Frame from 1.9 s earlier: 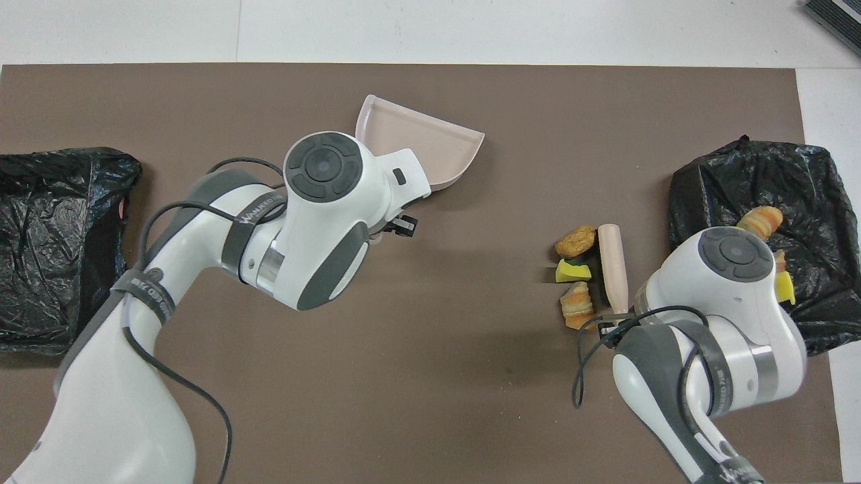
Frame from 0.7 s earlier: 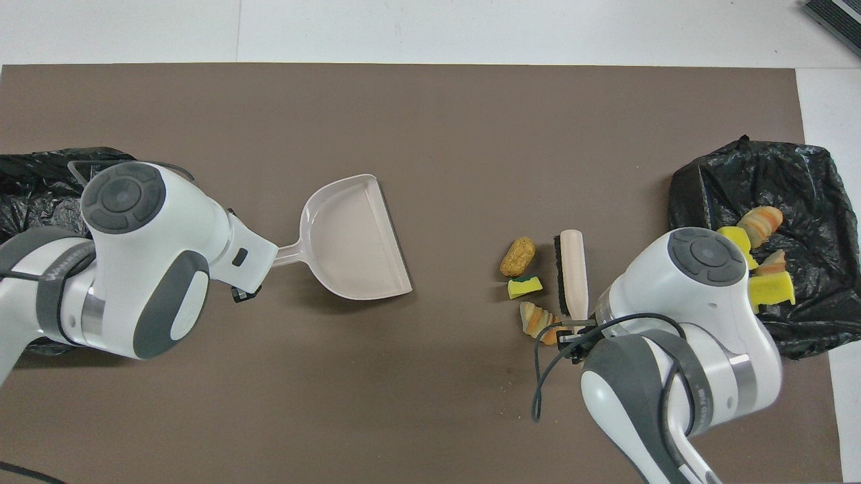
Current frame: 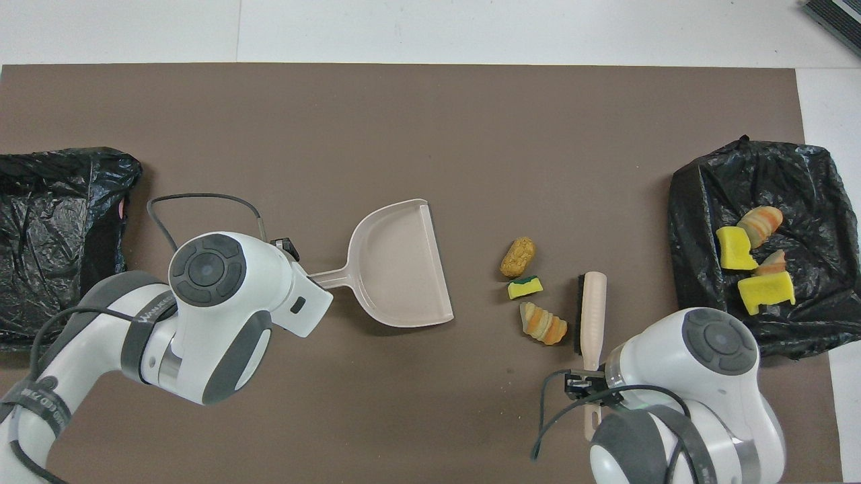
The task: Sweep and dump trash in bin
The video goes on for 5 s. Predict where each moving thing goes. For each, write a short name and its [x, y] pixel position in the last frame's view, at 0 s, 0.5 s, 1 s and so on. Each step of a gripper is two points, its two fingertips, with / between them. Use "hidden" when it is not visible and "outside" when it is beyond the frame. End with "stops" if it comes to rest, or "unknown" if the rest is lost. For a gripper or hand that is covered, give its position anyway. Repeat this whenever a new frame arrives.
beige dustpan: [389, 266] [397, 280] [397, 280] [394, 280] [390, 279] [380, 272] [356, 259] [315, 242] [251, 236] [136, 240] [35, 248]
beige hand brush: [592, 347] [567, 340] [527, 310] [467, 307] [428, 308] [444, 311] [477, 318] [466, 346] [434, 379] [428, 389] [424, 395]
brown nugget: [518, 255] [518, 255] [506, 250] [449, 243] [410, 237] [394, 228] [361, 214] [315, 195] [254, 187] [148, 189] [43, 196]
yellow-green sponge piece: [525, 286] [525, 286] [492, 278] [429, 274] [387, 269] [372, 263] [342, 250] [300, 235] [239, 230] [128, 236] [24, 243]
striped bread piece: [542, 323] [536, 321] [493, 301] [466, 298] [451, 295] [441, 289] [411, 271] [373, 249] [313, 242] [199, 248] [90, 258]
robot's left gripper: [302, 292]/[299, 274] [310, 303]/[308, 285] [310, 305]/[307, 287] [309, 306]/[306, 288] [308, 307]/[305, 290] [303, 308]/[299, 291] [275, 304]/[269, 287] [237, 297]/[229, 280] [162, 291]/[154, 274] [18, 311]/[13, 291] outside
robot's right gripper: [597, 399]/[582, 397] [567, 392]/[553, 389] [528, 358]/[514, 356] [484, 351]/[470, 352] [423, 367]/[409, 368] [463, 369]/[448, 371] [498, 374]/[483, 375] [482, 400]/[466, 401] [437, 442]/[422, 443] [436, 447]/[422, 449] [452, 443]/[403, 447]

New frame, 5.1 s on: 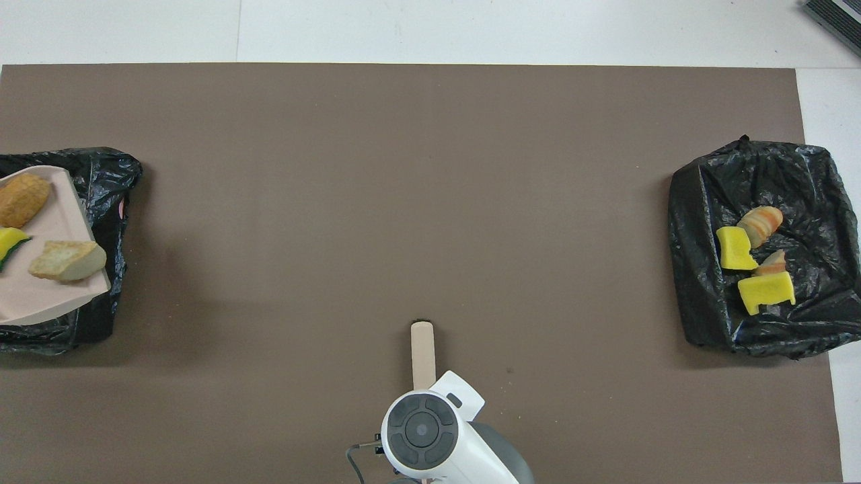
beige dustpan: [19, 251] [0, 269] hidden [0, 262] hidden hidden [0, 221] [63, 211] [186, 191] [279, 176] [352, 177]
brown nugget: [20, 200] hidden hidden hidden [62, 242] [66, 242] [69, 242] hidden hidden hidden hidden
striped bread piece: [67, 261] [1, 273] hidden [52, 276] [40, 293] [40, 293] [40, 293] [40, 293] [40, 293] [40, 293] hidden
robot's left gripper: outside outside outside outside outside outside outside outside [56, 250]/[43, 230] [212, 260]/[196, 246] [331, 250]/[313, 244]
robot's right gripper: [454, 439]/[402, 443] [503, 383]/[444, 394] [563, 325]/[499, 344] [680, 256]/[608, 273] [781, 226]/[700, 231] [845, 217]/[765, 210] [851, 227]/[773, 218] stops

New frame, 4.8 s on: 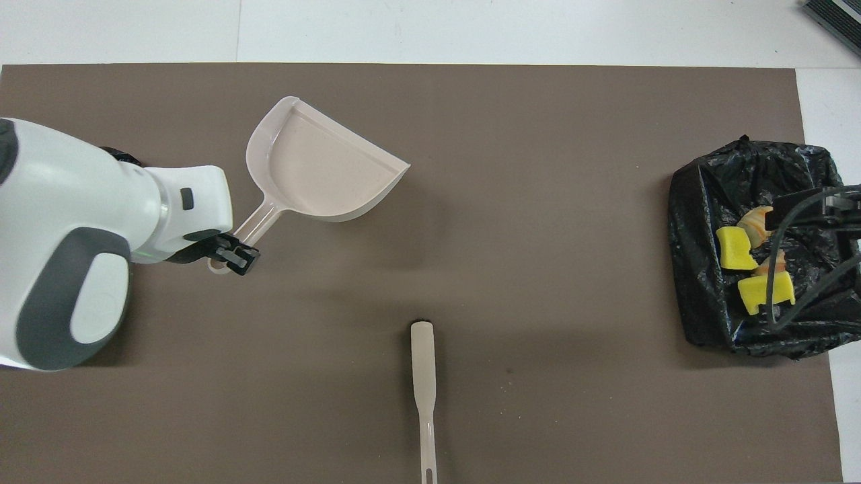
beige dustpan: [312, 171] [394, 183] [399, 197] [413, 205] stops
robot's left gripper: [254, 252]/[237, 241] [376, 259]/[358, 255] [400, 269]/[382, 269] [415, 281]/[396, 280] [421, 283]/[403, 282] [417, 273]/[391, 273] [399, 242]/[345, 247] [303, 227]/[243, 233] [202, 245]/[135, 238] [126, 256]/[51, 255] [119, 257]/[42, 258]

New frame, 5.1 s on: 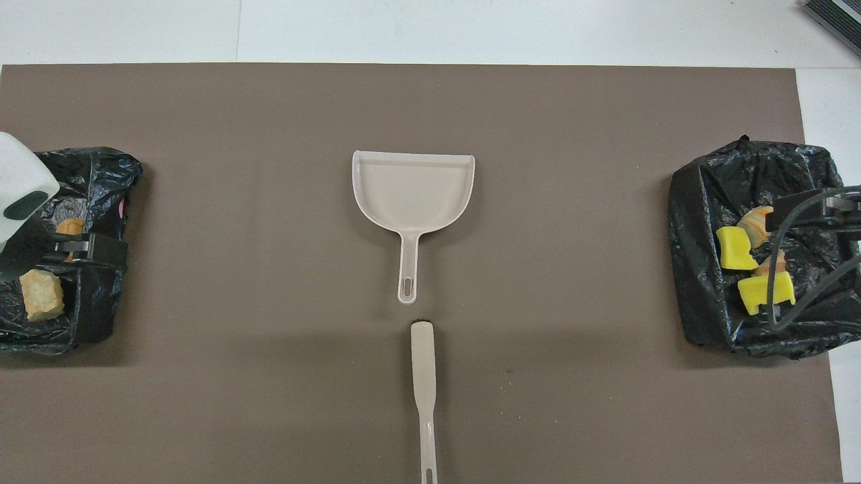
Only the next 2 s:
robot's left gripper: [116, 260]/[38, 260] [24, 266]/outside [21, 270]/outside [25, 279]/outside [37, 270]/outside

